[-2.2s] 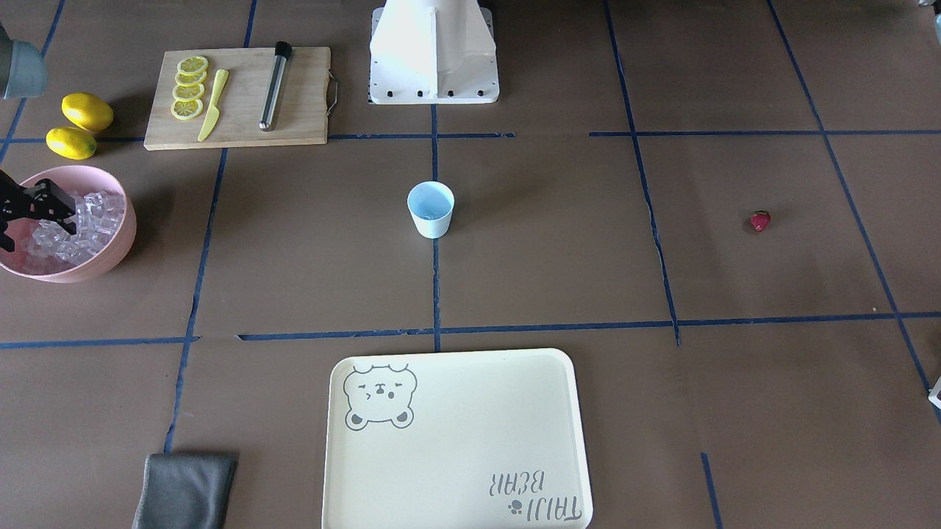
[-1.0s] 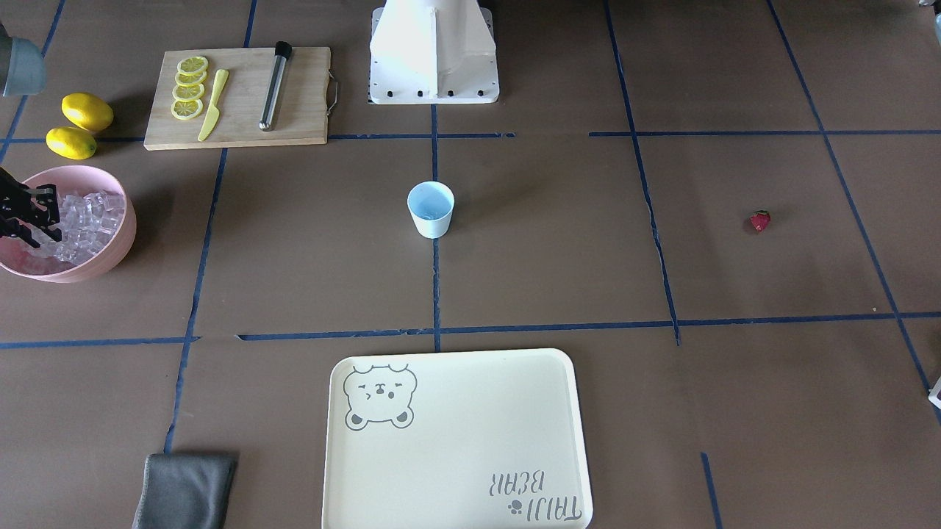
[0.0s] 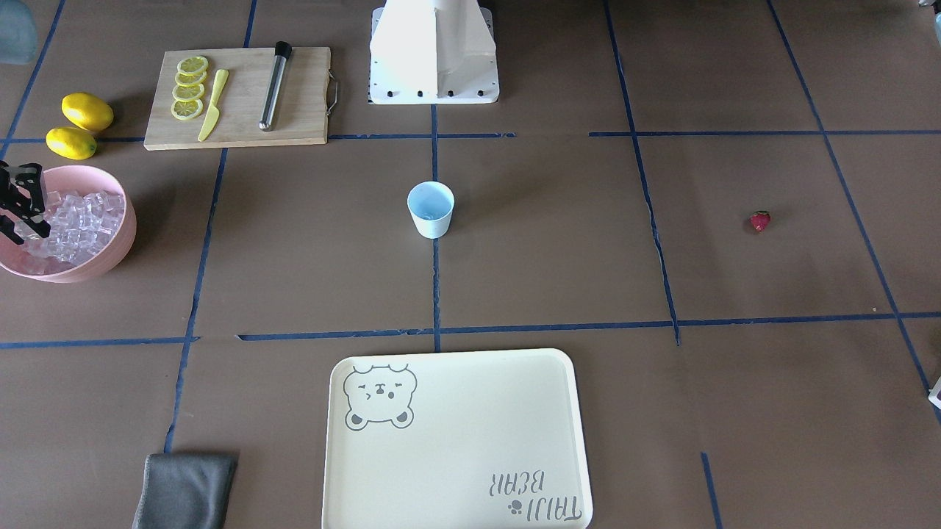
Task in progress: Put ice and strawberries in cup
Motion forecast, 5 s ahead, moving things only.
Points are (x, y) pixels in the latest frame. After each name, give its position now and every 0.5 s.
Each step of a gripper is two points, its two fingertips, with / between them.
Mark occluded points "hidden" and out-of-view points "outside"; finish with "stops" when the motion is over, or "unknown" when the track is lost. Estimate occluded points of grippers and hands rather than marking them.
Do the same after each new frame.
clear ice cube: (31, 232) (181, 217) (322, 203) (358, 199) (395, 196) (429, 193) hidden hidden hidden hidden hidden
robot's right gripper: (44, 234)/(23, 239) (181, 239)/(162, 243) (342, 207)/(324, 210) (425, 194)/(409, 196) (442, 200)/(426, 202) (441, 201)/(424, 203) (456, 195)/(408, 200) (452, 200)/(397, 206) (339, 231)/(276, 243) (153, 247)/(82, 269) outside

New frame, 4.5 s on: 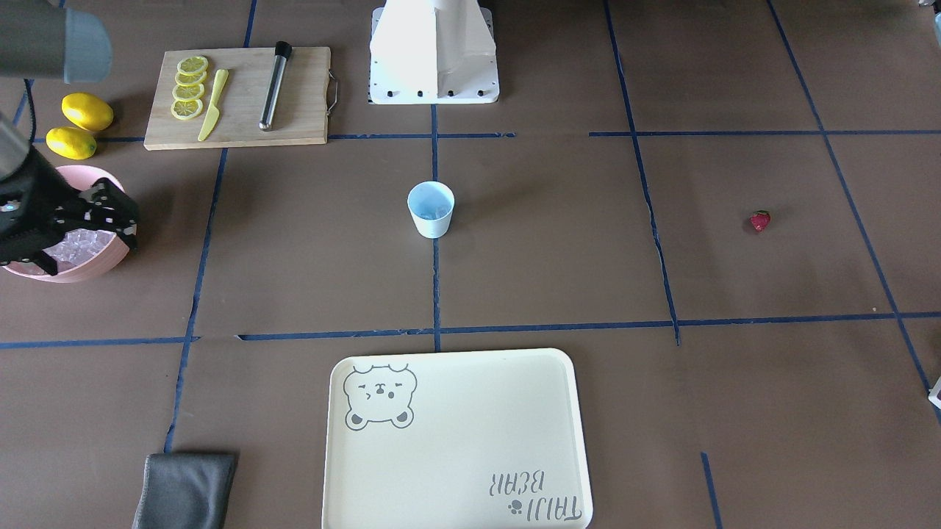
robot's left gripper: outside outside outside outside outside (915, 225)/(857, 215) (851, 236)/(797, 233) (808, 229)/(758, 228) (797, 223)/(749, 220) (789, 220)/(742, 216) (790, 220)/(743, 216)
robot's right gripper: (139, 246)/(67, 270) outside outside outside stops

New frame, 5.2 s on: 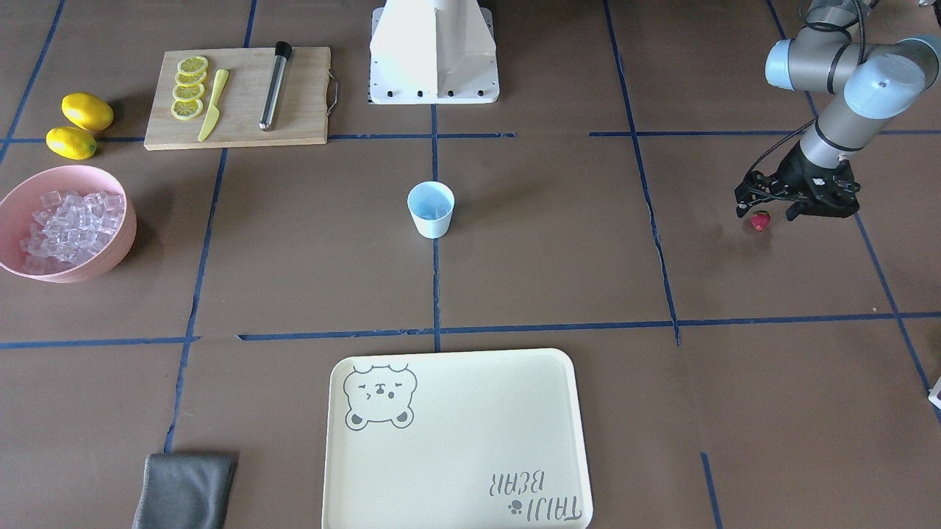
red strawberry: (760, 220) (760, 220) (760, 220) (760, 213) (760, 206) (761, 181) (747, 154) (705, 138) (592, 125) (543, 145) (503, 161)
robot's left gripper: (790, 220)/(743, 217) (791, 221)/(745, 217) (790, 222)/(746, 219) (772, 223)/(757, 222) (768, 215)/(753, 214) (774, 185)/(759, 183) (767, 147)/(750, 144) (715, 138)/(695, 136) (603, 125)/(585, 124) (547, 143)/(529, 142) (510, 166)/(492, 167)

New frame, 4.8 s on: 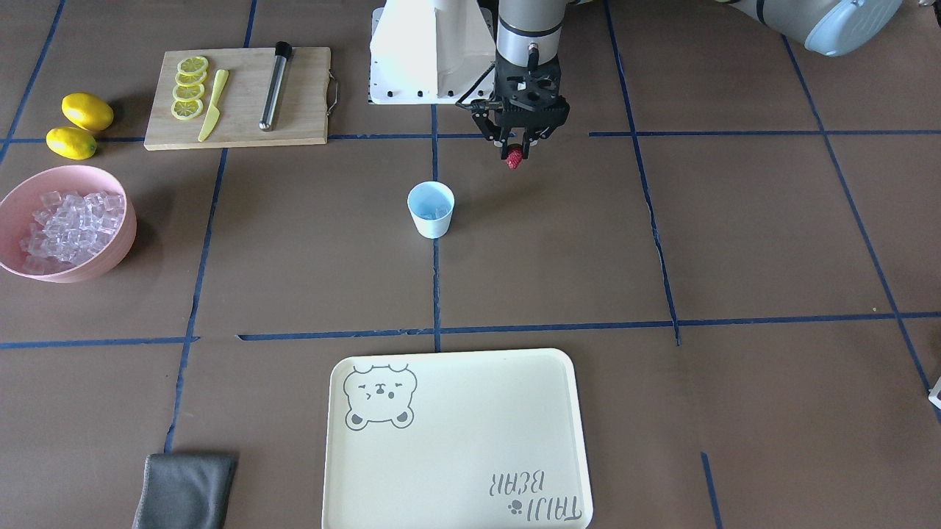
red strawberry: (513, 157) (487, 168) (462, 180) (436, 191) (431, 200) (426, 209) stops
robot's left gripper: (523, 157)/(505, 157) (488, 175)/(470, 176) (460, 180)/(443, 181) (445, 189)/(428, 190) (455, 185)/(413, 188) (461, 181)/(408, 185) (517, 177)/(463, 175) (663, 193)/(602, 184) (823, 201)/(756, 188) (934, 182)/(868, 172) outside/(936, 155)

